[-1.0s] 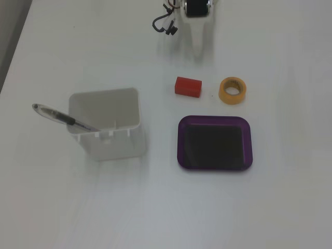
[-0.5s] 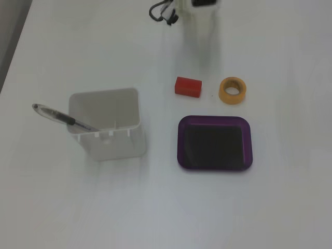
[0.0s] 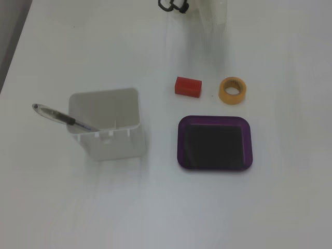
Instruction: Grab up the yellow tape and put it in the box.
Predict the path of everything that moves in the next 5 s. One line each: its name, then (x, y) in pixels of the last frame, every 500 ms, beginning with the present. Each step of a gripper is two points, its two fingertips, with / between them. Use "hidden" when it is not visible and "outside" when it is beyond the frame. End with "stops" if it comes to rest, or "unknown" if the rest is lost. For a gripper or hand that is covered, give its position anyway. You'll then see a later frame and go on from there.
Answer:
yellow tape roll: (232, 90) (232, 90) (232, 90) (232, 87) (230, 82) (236, 79) (199, 129) (197, 139) (197, 147) stops
gripper: (209, 32)/(216, 37) (221, 44)/(231, 51) (224, 64)/(233, 72) (223, 73)/(232, 80) (224, 74)/(224, 74) (244, 74)/(244, 74) (202, 124)/(202, 124) (200, 132)/(200, 132) (200, 128)/(201, 135) (207, 26)/(208, 25) outside

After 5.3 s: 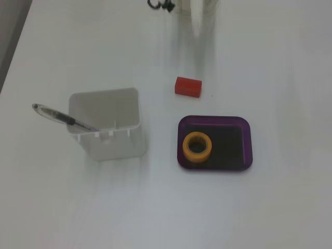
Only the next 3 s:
gripper: (197, 32)/(198, 32) (195, 50)/(195, 53) (195, 50)/(195, 50) stops

